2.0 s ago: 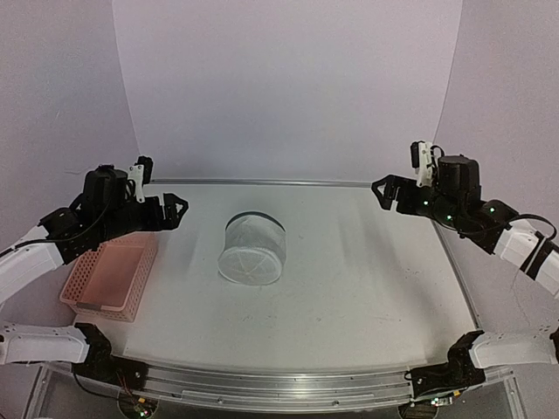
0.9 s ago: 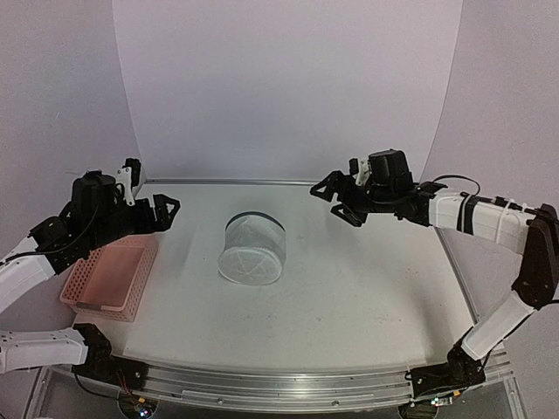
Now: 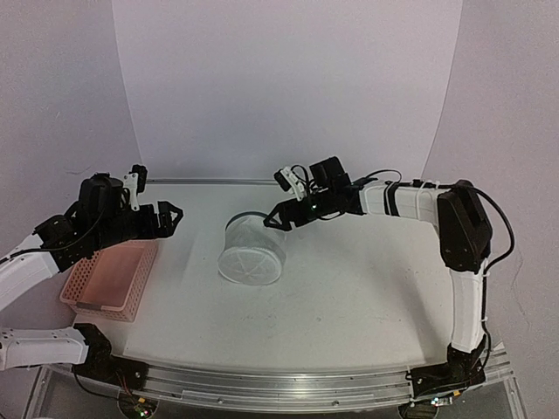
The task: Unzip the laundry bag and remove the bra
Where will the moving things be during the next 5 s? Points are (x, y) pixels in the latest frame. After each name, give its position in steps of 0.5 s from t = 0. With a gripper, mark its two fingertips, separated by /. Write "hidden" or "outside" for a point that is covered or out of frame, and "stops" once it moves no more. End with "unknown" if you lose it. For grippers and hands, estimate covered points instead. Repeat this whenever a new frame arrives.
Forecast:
white mesh laundry bag: (252, 249) (252, 249) (252, 249) (275, 231) (281, 237) (266, 255) (266, 257) (266, 257) (268, 257) (273, 256) (274, 264)
robot's left gripper: (149, 216)/(181, 214) (149, 217)/(181, 215) (147, 221)/(179, 219) (146, 221)/(178, 219) (147, 222)/(180, 220) (146, 221)/(179, 219) (148, 223)/(181, 220) (177, 233)/(205, 227) (228, 256)/(248, 237) (261, 248)/(270, 237) (267, 249)/(267, 248)
robot's right gripper: (266, 224)/(281, 218) (262, 223)/(272, 216) (262, 230)/(263, 229) (278, 217)/(279, 216) (287, 227)/(287, 227) (266, 243)/(272, 234) (253, 264)/(268, 238) (274, 245)/(298, 217) (306, 232)/(335, 221) (311, 248)/(340, 240) (309, 246)/(337, 239)

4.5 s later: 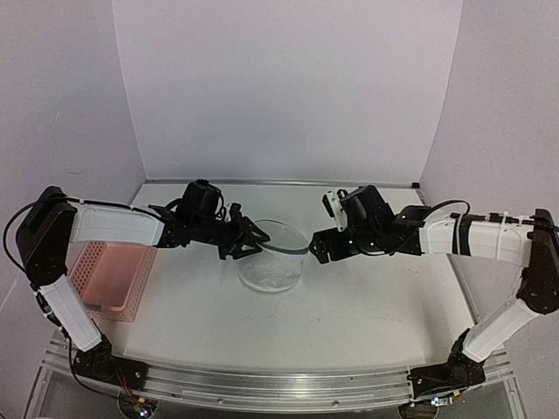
white mesh laundry bag: (273, 256) (274, 265) (276, 274) (276, 288) (278, 303) (289, 297) (292, 260) (275, 231) (256, 211) (253, 219) (245, 225)
robot's left gripper: (262, 248)/(269, 239) (266, 251)/(267, 250) (263, 267)/(263, 267) (257, 281)/(258, 281) (256, 293)/(256, 293) (257, 274)/(262, 275) (231, 239)/(252, 232) (229, 242)/(241, 223) (234, 225)/(238, 211) (238, 219)/(239, 219) (234, 217)/(235, 216)
robot's right gripper: (311, 248)/(339, 241) (309, 245)/(337, 239) (311, 243)/(333, 238) (298, 261)/(310, 257) (296, 280)/(296, 277) (304, 281)/(304, 281) (308, 243)/(309, 244) (286, 204)/(287, 204) (269, 197)/(270, 198) (273, 203)/(287, 217) (264, 242)/(284, 245)

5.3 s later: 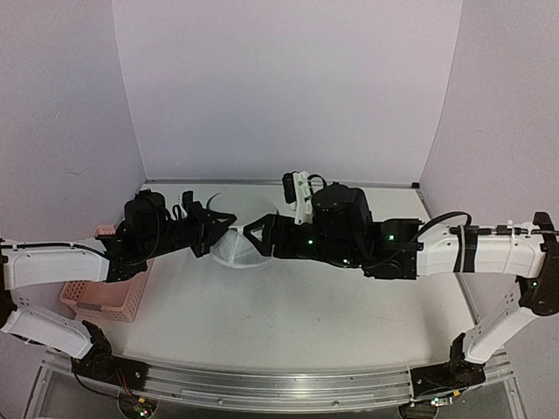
white mesh laundry bag: (242, 227) (238, 230) (237, 230) (238, 232) (242, 236) (249, 235) (258, 237) (267, 243) (282, 259) (279, 268) (272, 270)
robot's left gripper: (234, 218)/(234, 217) (230, 222)/(231, 221) (230, 222)/(230, 221) (229, 224)/(229, 223) (231, 228)/(231, 227) (241, 227)/(242, 226) (247, 226)/(248, 225) (253, 239)/(253, 238) (264, 255)/(265, 254) (255, 267)/(261, 262) (229, 261)/(243, 249)
robot's right gripper: (245, 231)/(267, 234) (235, 241)/(257, 241) (235, 238)/(252, 237) (244, 240)/(247, 239) (252, 250)/(252, 249) (276, 254)/(276, 253) (290, 255)/(290, 254) (312, 255)/(312, 255) (314, 278)/(315, 278) (310, 292)/(310, 292) (291, 290)/(292, 290)

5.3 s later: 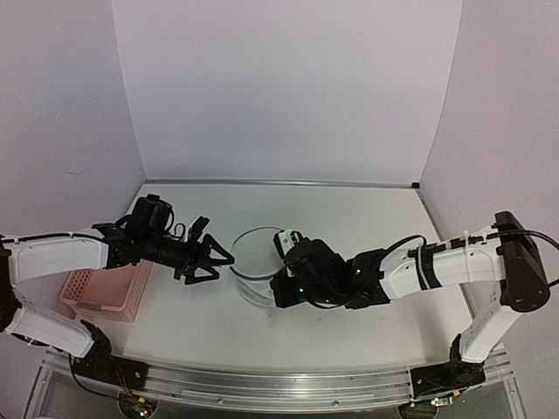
white mesh laundry bag: (266, 266) (262, 264) (262, 264) (266, 267) (270, 271) (274, 275) (278, 271) (278, 266) (271, 275) stops
robot's left gripper: (219, 275)/(233, 260) (227, 285)/(239, 264) (237, 277)/(244, 260) (248, 263)/(248, 262) (250, 267)/(251, 266) (256, 266)/(257, 266) (255, 262)/(256, 262) (257, 253)/(259, 252) (243, 244)/(256, 236) (215, 252)/(230, 240) (240, 282)/(253, 264)
robot's right gripper: (273, 284)/(273, 284) (259, 283)/(260, 283) (256, 279)/(256, 279) (254, 283)/(255, 283) (274, 291)/(274, 291) (303, 281)/(303, 280) (317, 273)/(317, 273) (306, 286)/(306, 286) (291, 280)/(291, 280) (287, 279)/(287, 279) (286, 280)/(287, 280)

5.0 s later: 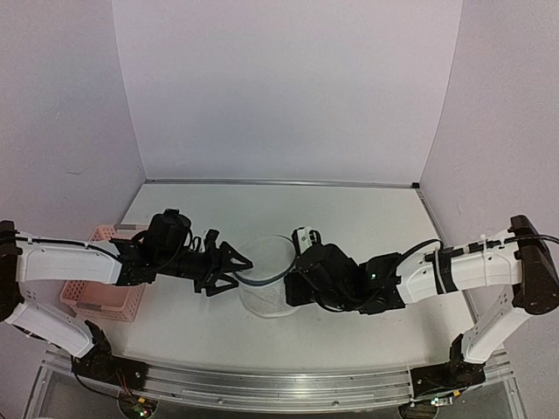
white mesh laundry bag: (266, 275) (266, 275) (269, 275) (273, 279) (274, 282) (272, 276) (273, 269) (282, 277) stops
robot's left gripper: (238, 283)/(251, 265) (262, 292)/(274, 269) (265, 287)/(271, 272) (268, 279)/(269, 278) (263, 282)/(263, 281) (256, 279)/(257, 278) (253, 269)/(254, 268) (252, 256)/(259, 252) (228, 250)/(243, 240) (229, 286)/(244, 271) (247, 280)/(260, 262)
robot's right gripper: (286, 280)/(287, 280) (288, 280)/(288, 280) (287, 286)/(287, 286) (292, 291)/(292, 291) (303, 296)/(304, 296) (315, 278)/(315, 278) (310, 284)/(310, 284) (302, 298)/(302, 298) (293, 293)/(293, 293) (266, 290)/(267, 290) (260, 293)/(260, 293)

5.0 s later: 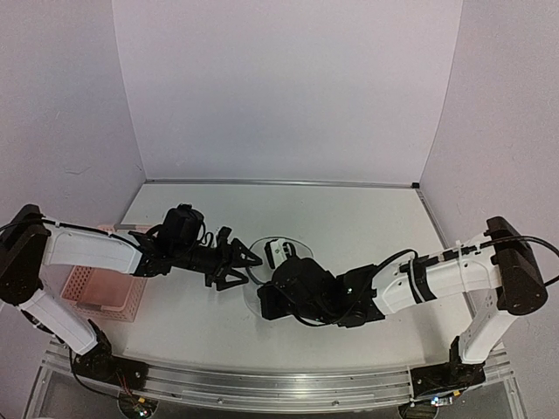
white mesh laundry bag: (279, 277) (282, 278) (280, 279) (279, 271) (282, 257) (278, 265) (274, 265) (272, 265) (271, 268) (274, 270) (275, 271)
robot's left gripper: (248, 279)/(261, 262) (263, 271)/(264, 270) (263, 270)/(264, 269) (266, 262)/(266, 261) (267, 240)/(268, 240) (258, 251)/(264, 247) (231, 251)/(249, 240) (229, 273)/(245, 258) (246, 277)/(259, 264) (255, 272)/(256, 271) (258, 272)/(259, 271)
robot's right gripper: (260, 293)/(260, 293) (262, 293)/(263, 293) (284, 299)/(285, 299) (306, 301)/(306, 301) (309, 278)/(309, 278) (293, 293)/(294, 293) (270, 290)/(271, 290) (252, 282)/(253, 282) (250, 288)/(250, 288) (258, 291)/(258, 290) (270, 292)/(270, 292)

